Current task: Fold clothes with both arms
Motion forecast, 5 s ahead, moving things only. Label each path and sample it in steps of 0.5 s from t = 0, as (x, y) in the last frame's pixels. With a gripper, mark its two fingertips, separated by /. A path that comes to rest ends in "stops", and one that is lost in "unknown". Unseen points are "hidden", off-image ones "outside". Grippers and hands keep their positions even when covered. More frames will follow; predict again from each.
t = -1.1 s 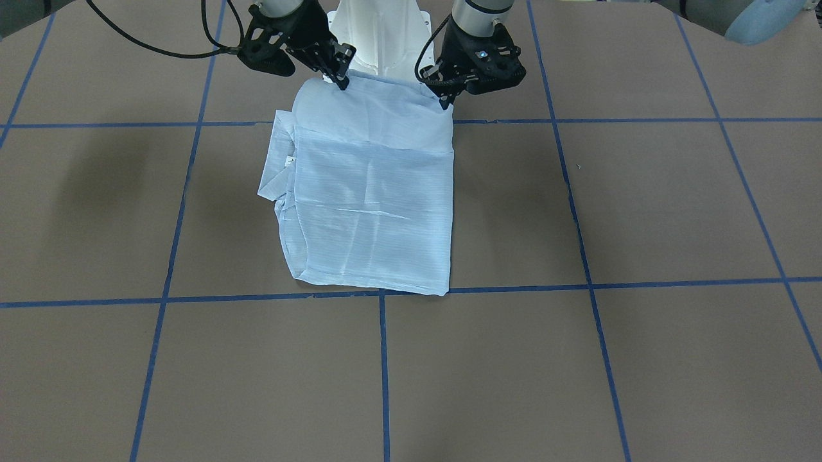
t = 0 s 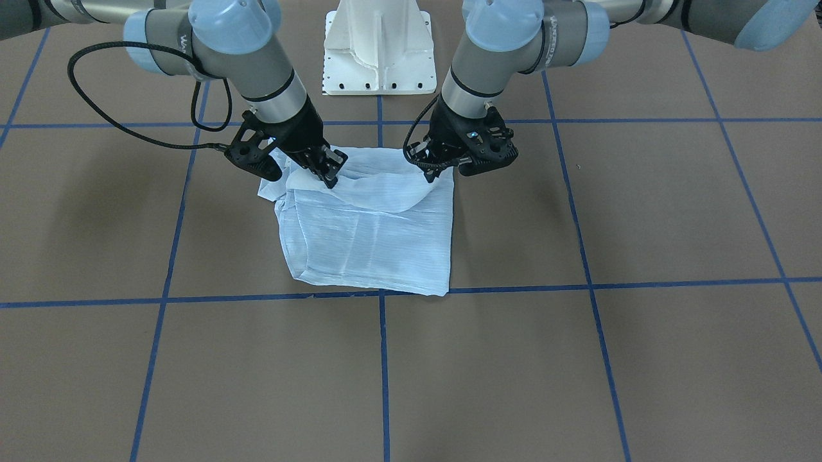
robot's left gripper: (429, 181)/(428, 181) (431, 219)/(431, 219) (430, 248)/(429, 248) (431, 254)/(430, 254) (464, 255)/(427, 268) (524, 263)/(482, 276) (626, 264)/(580, 269) (784, 261)/(727, 258) outside outside outside
robot's right gripper: (332, 185)/(332, 184) (338, 216)/(338, 216) (339, 249)/(338, 249) (343, 259)/(334, 255) (356, 267)/(324, 252) (376, 246)/(336, 237) (331, 248)/(280, 250) (184, 257)/(124, 268) (54, 227)/outside outside outside

